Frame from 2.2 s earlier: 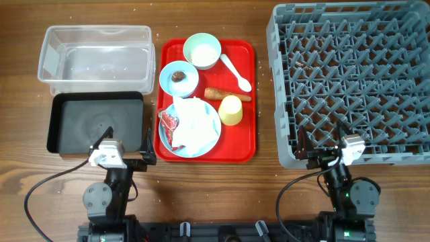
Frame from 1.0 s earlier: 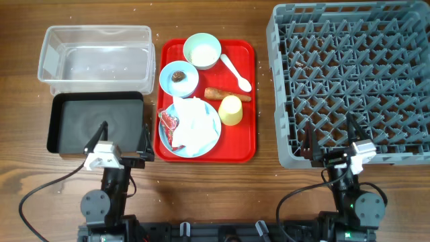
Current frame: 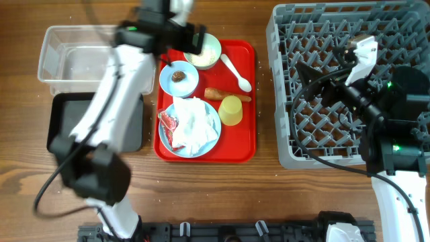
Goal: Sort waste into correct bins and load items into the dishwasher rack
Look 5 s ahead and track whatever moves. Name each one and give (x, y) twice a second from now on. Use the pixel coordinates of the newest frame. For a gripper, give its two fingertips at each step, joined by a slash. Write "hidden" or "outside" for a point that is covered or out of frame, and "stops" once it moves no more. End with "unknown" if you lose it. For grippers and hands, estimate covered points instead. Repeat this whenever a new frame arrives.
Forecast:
mint green bowl: (202, 51) hidden hidden hidden hidden hidden (141, 76) (121, 97) (93, 111) (69, 111) (159, 74)
white rice: (204, 55) hidden hidden hidden hidden hidden (138, 81) (116, 108) (94, 129) (82, 133) (82, 133)
robot's left gripper: (170, 26)/(203, 36) (208, 53)/(226, 65) (213, 63)/(216, 65) (215, 57)/(222, 62) (215, 59)/(220, 61) (218, 63)/(218, 63) (209, 42)/(209, 42) (139, 92)/(139, 92) (82, 103)/(82, 103) (60, 102)/(60, 102) (204, 31)/(204, 31)
robot's right gripper: (298, 65)/(332, 50) (292, 72)/(319, 66) (292, 72)/(317, 67) (292, 71)/(317, 67) (292, 70)/(317, 65) (292, 70)/(317, 65) (293, 70)/(317, 65) (293, 69)/(317, 65) (293, 70)/(316, 66) (293, 70)/(316, 67) (292, 73)/(315, 70)

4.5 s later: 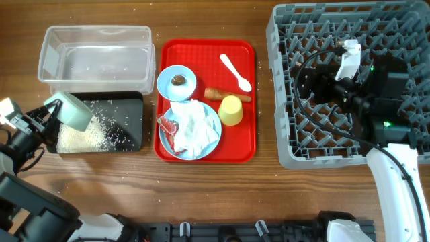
mint green bowl: (69, 111) (159, 74) (211, 53) (205, 54) stops
light blue bowl: (177, 83) (177, 83) (177, 83) (177, 83) (177, 83) hidden (103, 105) (103, 88) (103, 71) hidden hidden
brown food scrap: (178, 80) (178, 80) (178, 80) hidden hidden hidden hidden hidden (91, 135) (91, 135) hidden
robot's left gripper: (60, 102)/(60, 102) (204, 31)/(204, 31) (215, 54)/(229, 63) (190, 79)/(206, 84) (197, 87)/(197, 87) (173, 96)/(173, 96) (101, 98)/(101, 98) (95, 100)/(95, 100) (112, 62)/(112, 62) (196, 80)/(196, 80) (180, 84)/(200, 89)

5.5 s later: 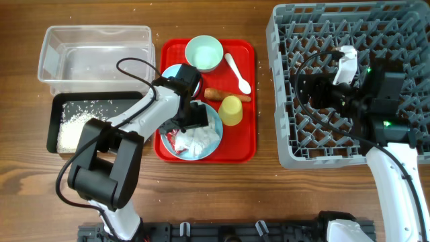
mint green bowl: (204, 54) (204, 54) (204, 54) (204, 54) (204, 54) (204, 54) (204, 54) (207, 58) (243, 27) (290, 15) (318, 22)
crumpled white napkin: (196, 131) (169, 116) (114, 64) hidden (113, 61) stops
red wrapper: (173, 136) (157, 120) (99, 69) hidden (93, 65) stops
robot's left gripper: (172, 129)/(201, 124) (185, 102)/(185, 102) (102, 50)/(104, 48) (93, 54)/(127, 40) (193, 78)/(223, 83) (200, 58)/(226, 68) (91, 52)/(122, 36) stops
robot's right gripper: (291, 78)/(313, 77) (291, 78)/(313, 77) (291, 79)/(313, 78) (291, 78)/(313, 77) (291, 79)/(313, 78) (291, 78)/(313, 76) (225, 25)/(249, 22) (218, 58)/(228, 56) (256, 18)/(256, 18) outside (322, 7)/(322, 7)

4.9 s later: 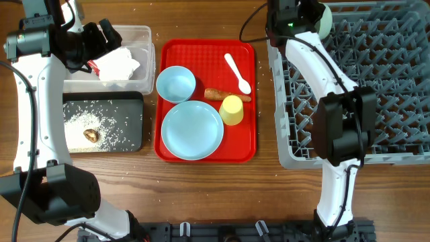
mint green bowl: (320, 22) (310, 24) (292, 40) hidden hidden hidden (292, 40) stops
light blue bowl: (176, 85) (176, 85) (176, 85) (214, 68) (251, 52) (305, 50) (327, 65) (322, 70) (322, 67) (322, 63) (323, 62)
robot's right gripper: (323, 7)/(323, 6) (309, 13)/(311, 11) (270, 18)/outside (181, 69)/(202, 67) (198, 81)/(198, 81) (350, 61)/(350, 61) (331, 62)/(332, 61) (324, 62)/(324, 62) (328, 63)/(328, 63) (309, 72)/(322, 57) (359, 52)/(377, 62)

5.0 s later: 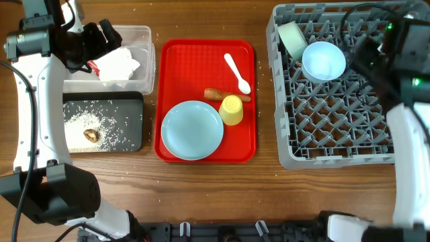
light blue bowl: (323, 62) (330, 59) (348, 52) (321, 68) (312, 76) hidden (297, 97) stops
light blue plate: (192, 130) (192, 130) (192, 130) (192, 130) (192, 130) (192, 130) (192, 130) (192, 130) (197, 138) (239, 79) (309, 29)
red tray: (206, 101) (206, 101) (206, 101) (206, 101) (206, 101) (206, 101) (206, 101) (206, 101) (207, 107) (208, 112) (208, 112)
carrot: (226, 95) (226, 95) (226, 95) (226, 95) (226, 95) (226, 95) hidden (226, 95) (226, 99) (226, 104) (226, 104)
robot's right gripper: (359, 52)/(377, 62) (332, 76)/(332, 77) (362, 61)/(362, 62) (326, 67)/(326, 67) (304, 78)/(315, 73) (231, 71)/(266, 61) (196, 103)/(220, 91) (215, 137)/(231, 131) (224, 130)/(225, 130) (221, 93)/(222, 93) (396, 12)/(396, 12)

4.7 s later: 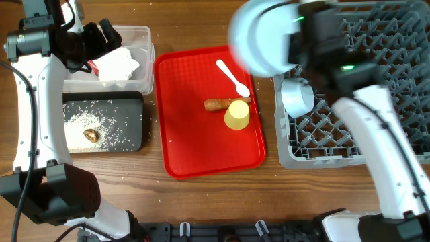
light blue plate: (266, 36) (338, 24) (335, 44) (336, 51) stops
yellow cup: (237, 115) (237, 115) (237, 115) (237, 115) (237, 115) (237, 115) (237, 115) (238, 116) (266, 105) (286, 125) (305, 146)
robot's left gripper: (91, 55)/(120, 39) (91, 55)/(120, 39) (91, 55)/(120, 39) (91, 55)/(120, 39) (125, 52)/(155, 40) (195, 74)/(224, 76) (135, 74)/(159, 53) stops
robot's right gripper: (304, 39)/(305, 39) (383, 13)/(383, 13) (351, 28)/(370, 20) (302, 32)/(342, 22) (247, 54)/(272, 42) (266, 55)/(290, 52) (228, 104)/(252, 99) (231, 115)/(250, 111) (261, 102)/(284, 99) (303, 128)/(327, 132) (295, 74)/(329, 80)

